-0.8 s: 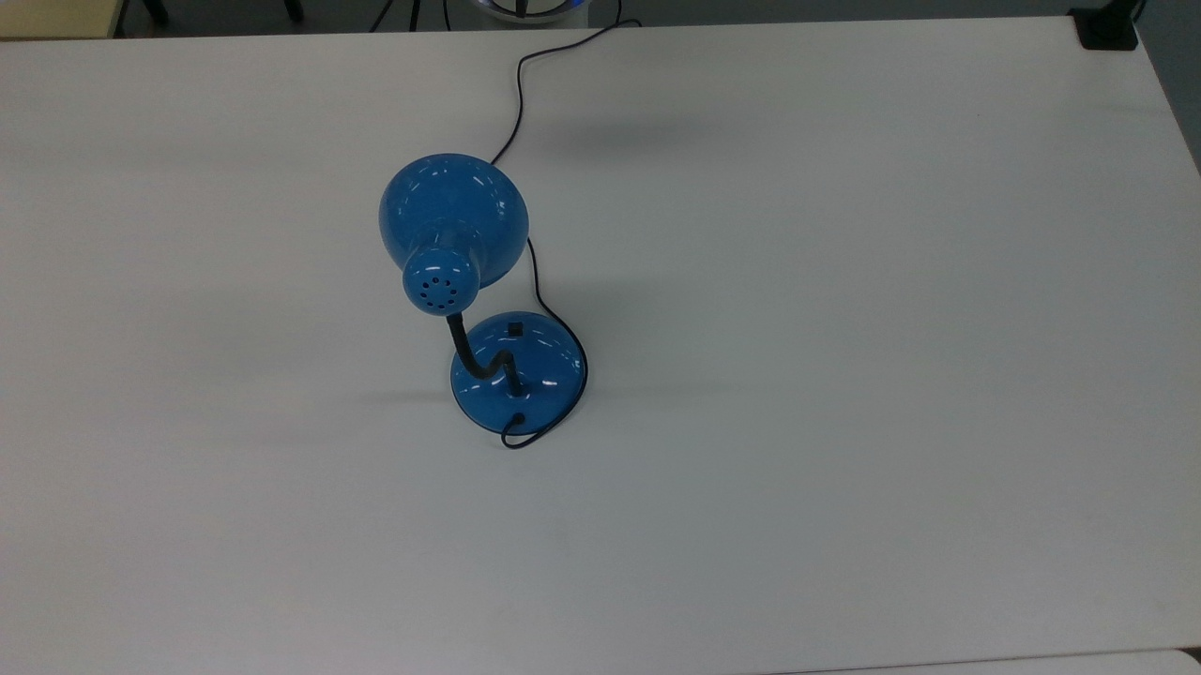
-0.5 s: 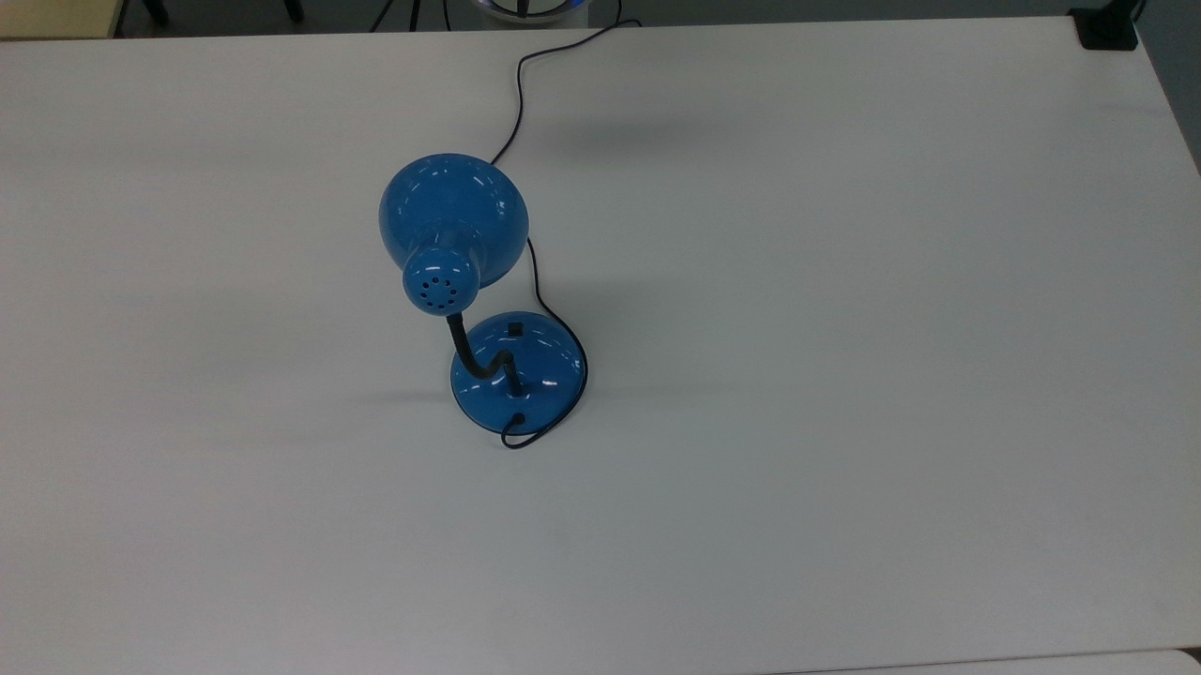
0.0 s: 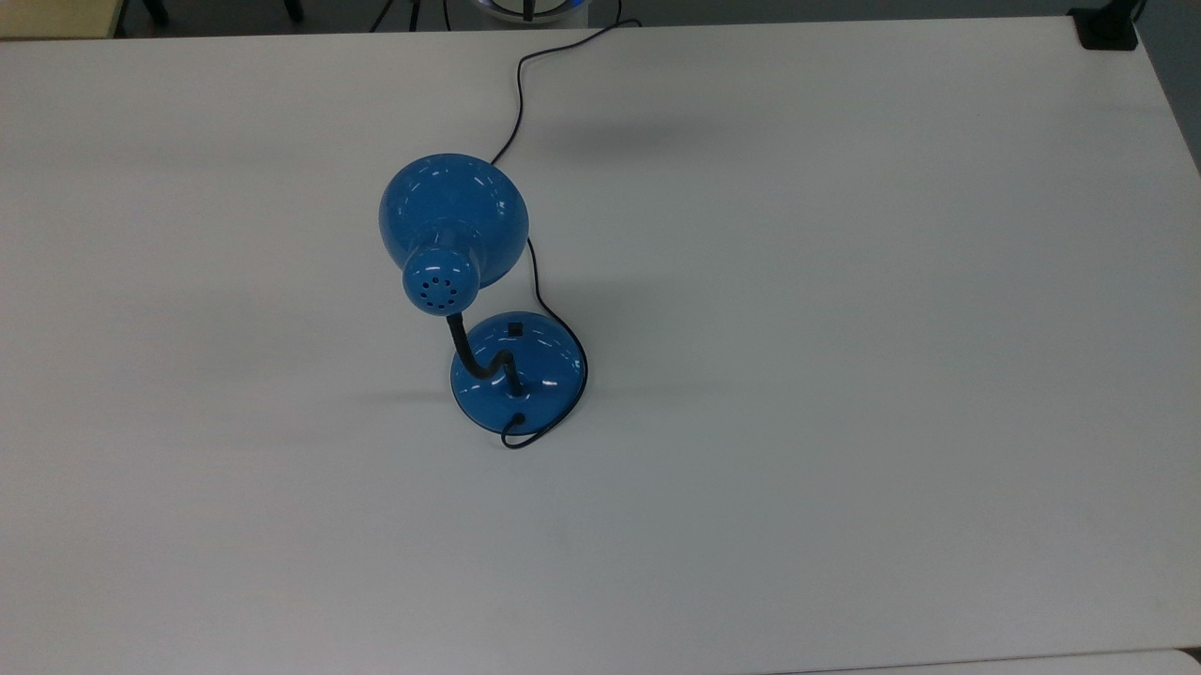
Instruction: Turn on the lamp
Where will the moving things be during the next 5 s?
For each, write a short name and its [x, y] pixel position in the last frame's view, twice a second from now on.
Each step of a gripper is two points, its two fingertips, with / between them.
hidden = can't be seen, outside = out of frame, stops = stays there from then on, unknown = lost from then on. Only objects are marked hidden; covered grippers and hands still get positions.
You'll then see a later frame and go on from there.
gripper: outside/[521, 11] [480, 23]/[487, 24] [517, 111]/[518, 111] [530, 184]/[531, 184] [537, 270]/[538, 270] [525, 311]/[525, 311] [517, 328]/[518, 328] [517, 332]/[517, 332] [517, 337]/[518, 337] [503, 287]/[505, 287] [496, 170]/[510, 173]

